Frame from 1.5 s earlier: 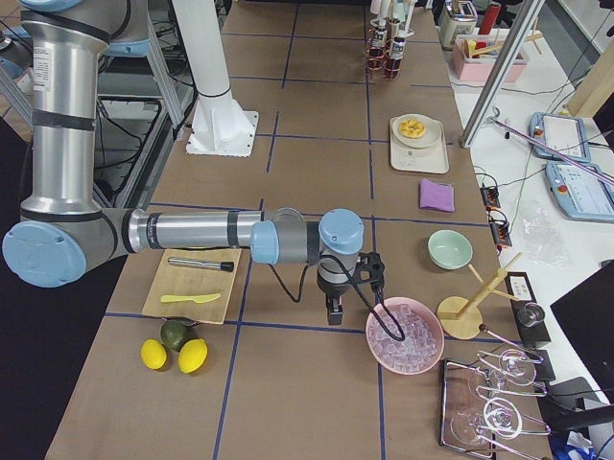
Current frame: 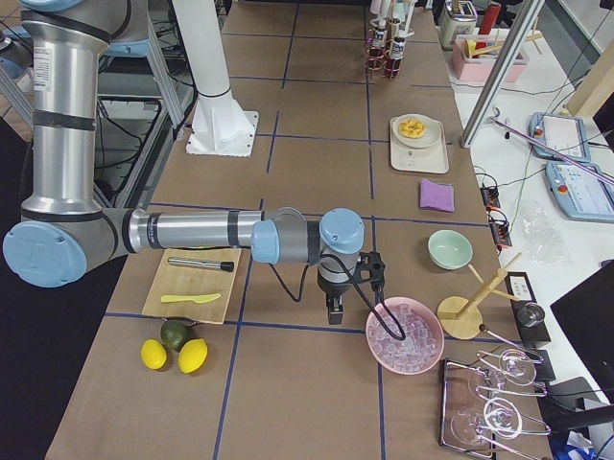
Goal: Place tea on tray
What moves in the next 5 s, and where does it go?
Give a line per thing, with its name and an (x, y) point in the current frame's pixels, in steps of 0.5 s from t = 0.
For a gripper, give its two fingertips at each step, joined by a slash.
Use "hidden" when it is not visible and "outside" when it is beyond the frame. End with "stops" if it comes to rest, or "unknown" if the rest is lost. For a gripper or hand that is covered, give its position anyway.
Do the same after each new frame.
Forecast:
dark tea bottle with white cap: (376, 47) (376, 47) (376, 47) (376, 47) (376, 47) (376, 47) (376, 47) (377, 45) (377, 42) (378, 40) (379, 34)
robot's left gripper: outside outside/(363, 8) (371, 13)/(370, 21) (380, 16)/(381, 24) (383, 21)/(384, 29) (383, 23)/(383, 30) (383, 24)/(383, 29) (383, 25)/(383, 29) (384, 24)/(384, 28) (385, 21)/(385, 24) (387, 15)/(387, 18)

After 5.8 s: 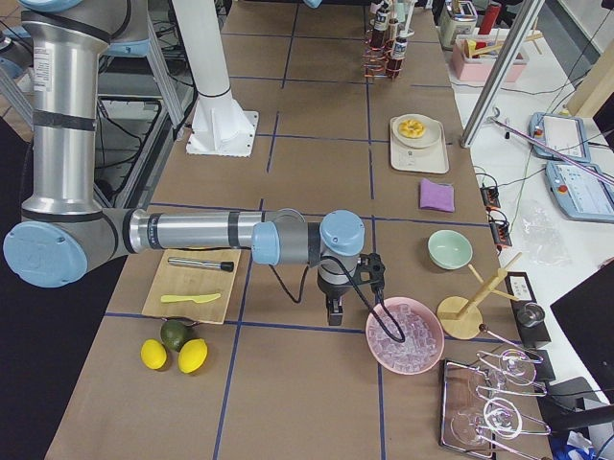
dark tea bottle with white cap: (380, 26) (375, 29) (371, 33) (366, 36) (359, 65) (352, 96) (348, 116) stops
robot's left gripper: (386, 4)/(385, 7) outside outside (374, 13)/(374, 15) (364, 47)/(364, 51) (357, 82)/(358, 87) (352, 94)/(352, 99) (349, 93)/(350, 102) (344, 75)/(343, 87) (344, 49)/(340, 62) (341, 18)/(339, 30)
robot's right gripper: (329, 287)/(332, 320) (329, 287)/(332, 320) (329, 287)/(332, 320) (329, 286)/(332, 319) (329, 286)/(333, 319) (330, 286)/(333, 319) (330, 286)/(333, 319) (330, 286)/(333, 319) (330, 286)/(333, 319) (333, 284)/(337, 316) (337, 278)/(342, 310)

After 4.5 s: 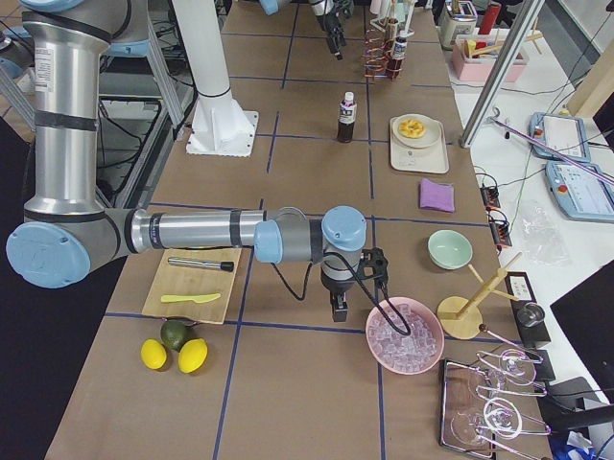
dark tea bottle with white cap: (346, 118) (346, 118) (346, 118) (346, 118) (346, 118) (346, 118) (346, 118) (346, 118) (346, 118) (353, 117) (366, 118)
robot's left gripper: (344, 50)/(341, 62) (341, 19)/(339, 31) outside/(341, 0) outside stops
robot's right gripper: (333, 284)/(337, 316) (337, 278)/(342, 310) (348, 246)/(355, 275) (360, 179)/(363, 205) (359, 119)/(358, 142) (354, 83)/(352, 101) (356, 81)/(355, 96) (353, 93)/(351, 104) (351, 95)/(350, 104) (350, 98)/(349, 103) (369, 94)/(369, 100)

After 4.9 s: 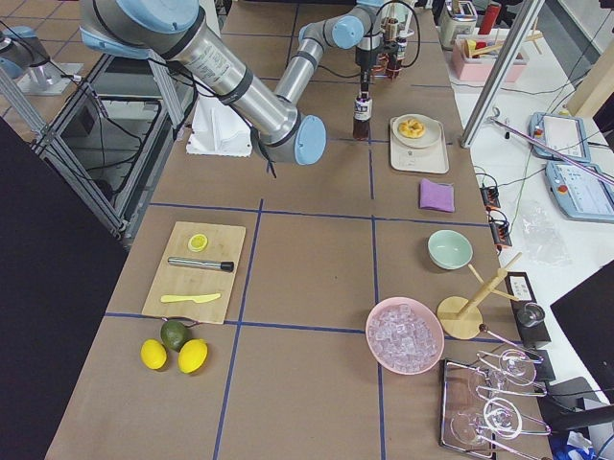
dark tea bottle with white cap: (362, 116) (383, 125) (404, 135) (415, 140) (415, 141) (415, 142) hidden hidden hidden (415, 143) (415, 143)
robot's right gripper: (362, 94)/(362, 99) (405, 98)/(405, 103) (422, 113)/(422, 118) (422, 119)/(423, 124) (421, 118)/(421, 125) (428, 100)/(429, 117) (423, 116)/(427, 135) (388, 190)/(399, 213) (339, 265)/(349, 295) (311, 293)/(314, 326) (315, 293)/(317, 326)

